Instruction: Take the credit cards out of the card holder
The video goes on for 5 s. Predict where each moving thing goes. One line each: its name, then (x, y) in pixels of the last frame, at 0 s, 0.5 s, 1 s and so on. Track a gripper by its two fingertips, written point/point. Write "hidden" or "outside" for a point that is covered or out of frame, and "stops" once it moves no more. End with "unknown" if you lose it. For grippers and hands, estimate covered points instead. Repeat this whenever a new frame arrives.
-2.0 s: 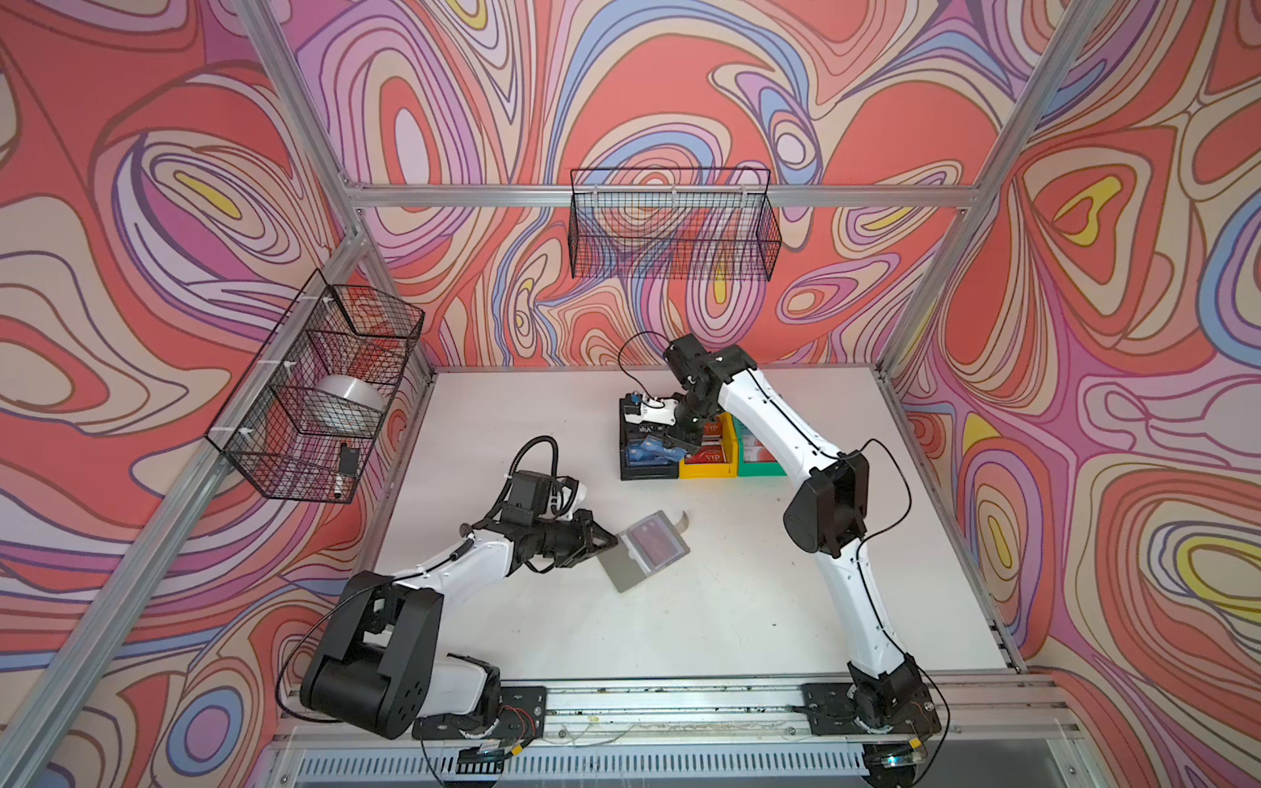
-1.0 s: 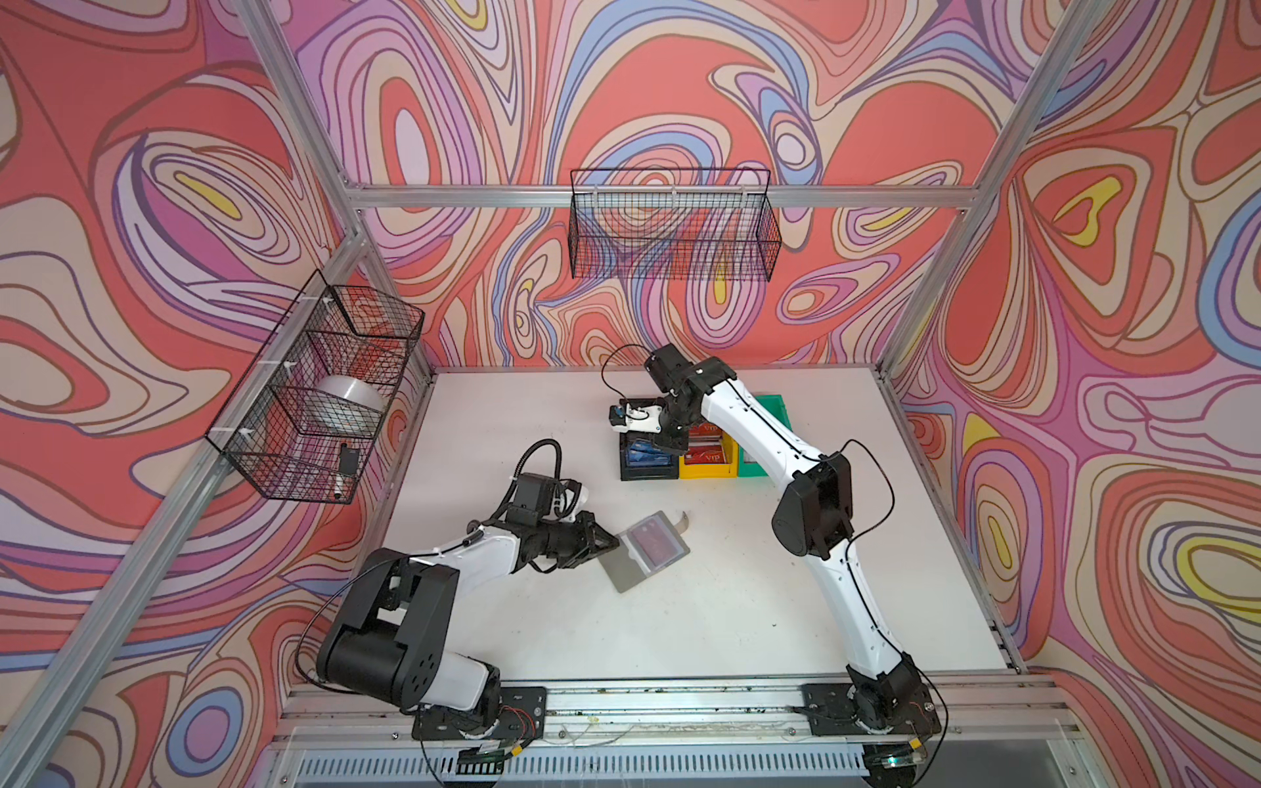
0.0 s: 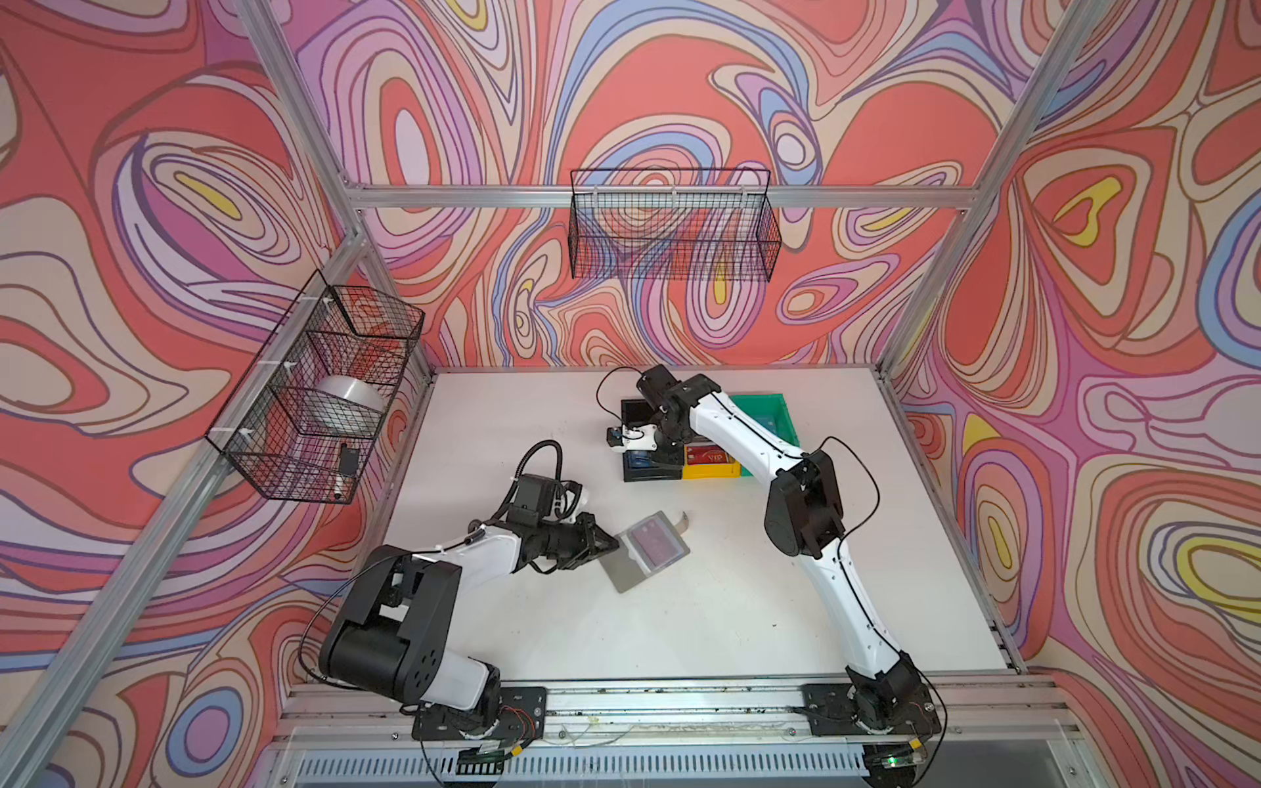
robot's right gripper: (656, 462)/(656, 461) (652, 454)/(653, 444) (653, 434)/(660, 421) (662, 502)/(666, 497) (673, 531)/(675, 530) (668, 537)/(669, 536) (662, 539)/(663, 538) (666, 538)/(666, 537) (669, 531)/(670, 531) stops

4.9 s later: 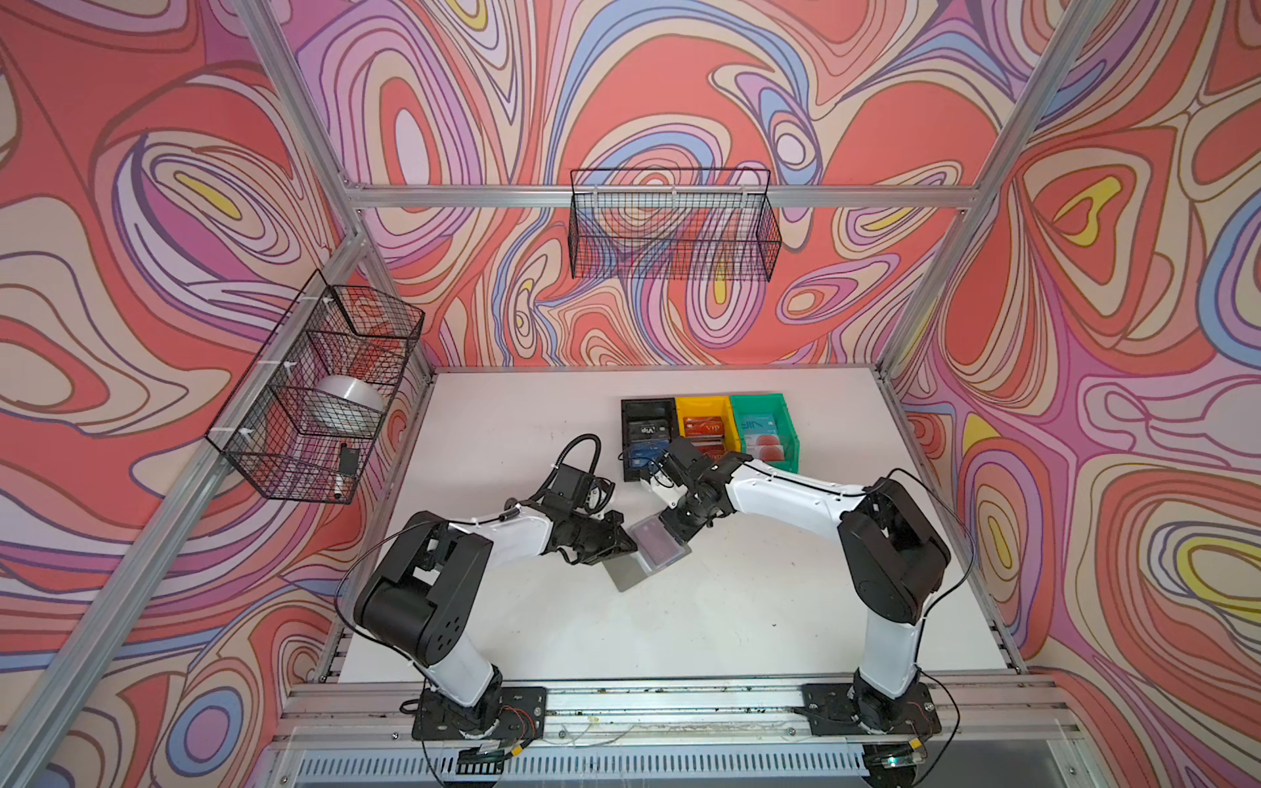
robot's left gripper: (636, 549)/(636, 549) (620, 562)/(620, 562) (619, 564)/(619, 564) (620, 564)/(620, 564) (620, 564)/(620, 564) (620, 564)/(620, 564) (611, 555)/(611, 555) (612, 546)/(617, 542) (634, 552)/(638, 549) stops
robot's right gripper: (673, 528)/(674, 528) (667, 531)/(667, 530) (668, 531)/(668, 530) (665, 532)/(665, 532) (665, 533)/(665, 533) (661, 534)/(661, 534) (630, 553)/(630, 553) (645, 536)/(646, 535) (669, 522)/(670, 522) stops

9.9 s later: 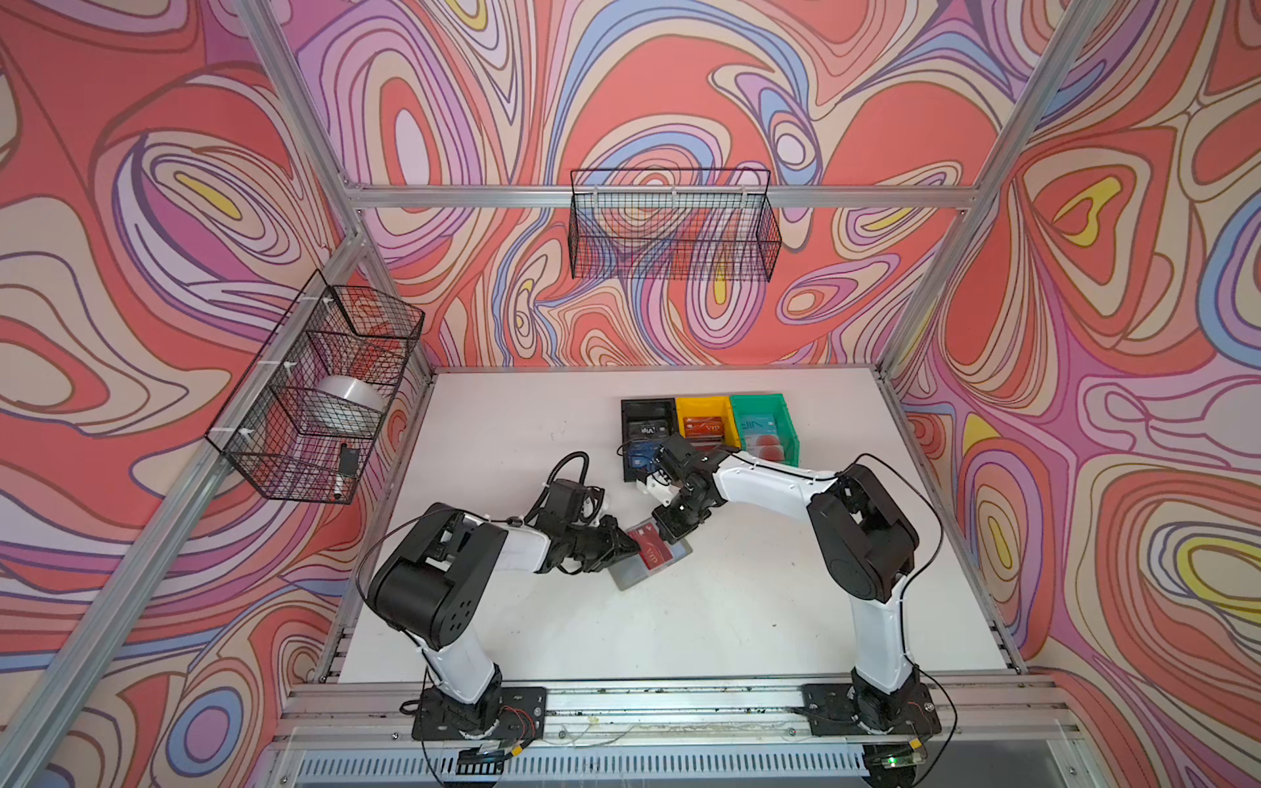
red card: (652, 546) (652, 546) (636, 552) (617, 558) (613, 563) (609, 559) (603, 552) (589, 540) (627, 510) (636, 496) (641, 496)
robot's left gripper: (638, 551)/(640, 549) (640, 550)/(640, 550) (627, 555)/(627, 555) (608, 557)/(608, 557) (603, 565)/(603, 565) (603, 564)/(603, 564) (599, 552)/(599, 552) (584, 541)/(584, 541) (617, 512)/(617, 512) (625, 500)/(625, 500) (631, 502)/(631, 502)
robot's right gripper: (662, 538)/(662, 538) (662, 538)/(662, 538) (661, 539)/(662, 539) (660, 539)/(662, 538) (660, 540)/(661, 539) (656, 550)/(657, 549) (659, 551)/(660, 549) (650, 527)/(658, 520) (641, 501)/(650, 493) (648, 501)/(657, 496) (642, 507)/(650, 503)

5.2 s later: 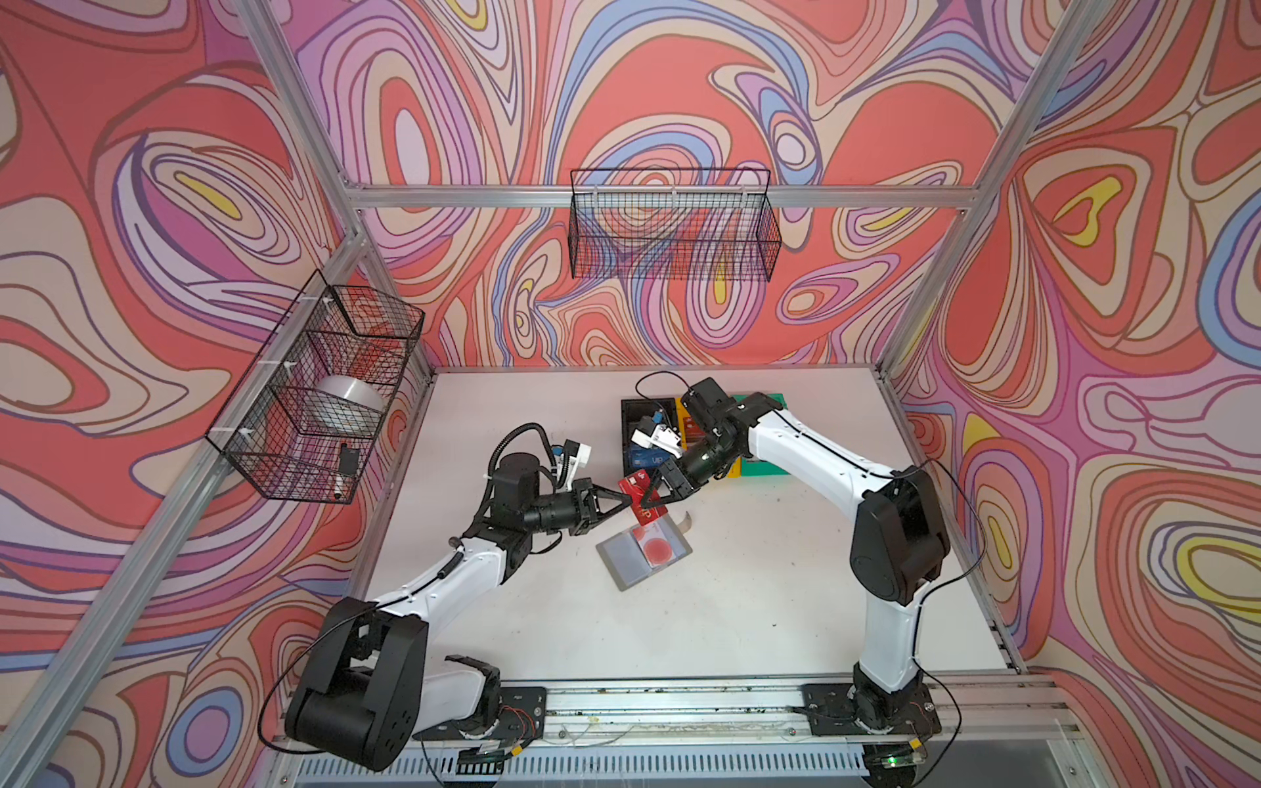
red card: (642, 496) (645, 502) (675, 492) (709, 438) (707, 441) (706, 445) stops
robot's left gripper: (631, 502)/(631, 502) (627, 514)/(629, 512) (618, 528)/(621, 526) (618, 526)/(621, 524) (618, 522)/(621, 520) (617, 521)/(620, 519) (614, 525)/(618, 523) stops
robot's right gripper: (642, 506)/(648, 503) (646, 506)/(647, 506) (688, 497)/(688, 496) (729, 442)/(729, 442) (723, 436)/(723, 435) (717, 439)/(717, 439) (719, 450)/(719, 449) (719, 452)/(719, 451) (719, 457)/(719, 456) (718, 464)/(715, 446) (712, 440)/(711, 418)

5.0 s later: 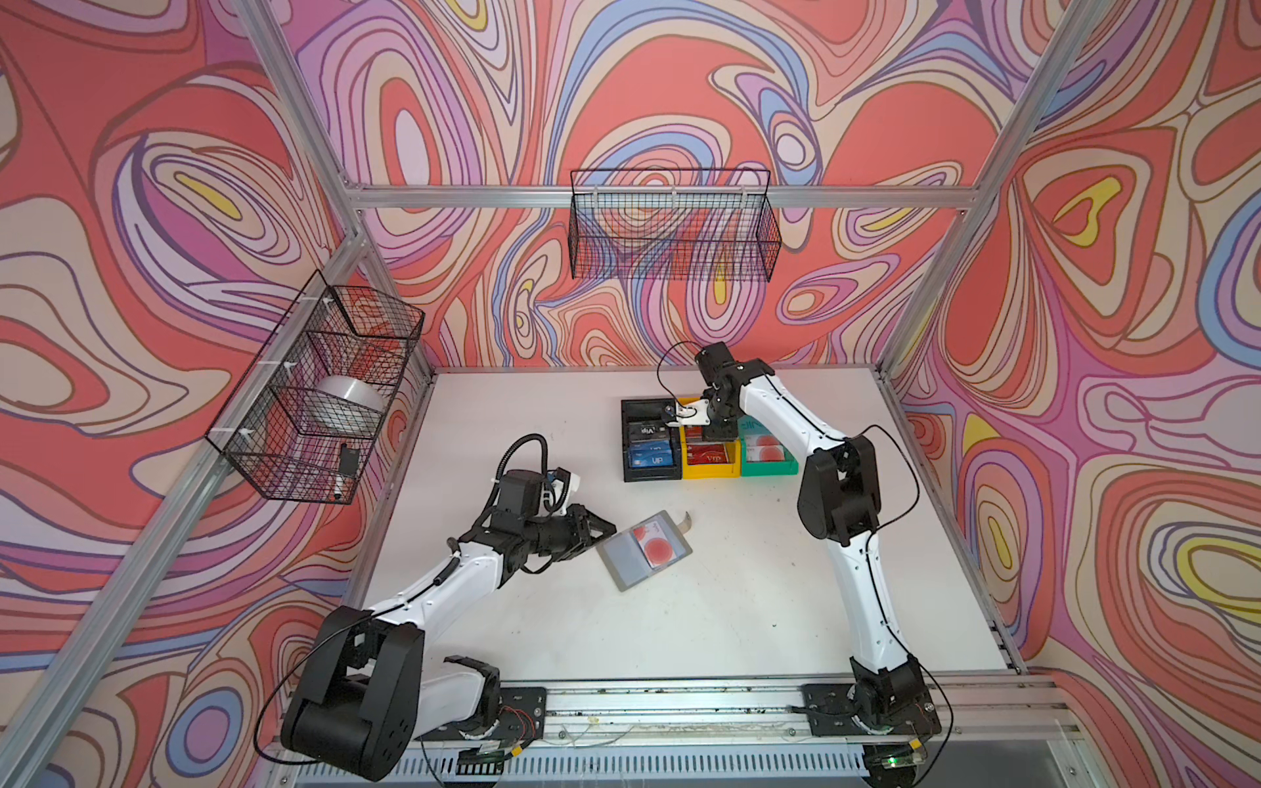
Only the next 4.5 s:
robot's left gripper: (611, 532)/(615, 530) (609, 545)/(613, 542) (622, 547)/(626, 544) (635, 548)/(639, 545) (636, 549)/(639, 546) (636, 551)/(639, 548) (638, 549)/(640, 547) (639, 547)/(639, 547) (639, 548)/(639, 548) (626, 553)/(626, 553)
robot's right gripper: (712, 440)/(711, 418) (690, 439)/(699, 419) (664, 517)/(670, 512) (665, 536)/(669, 533) stops

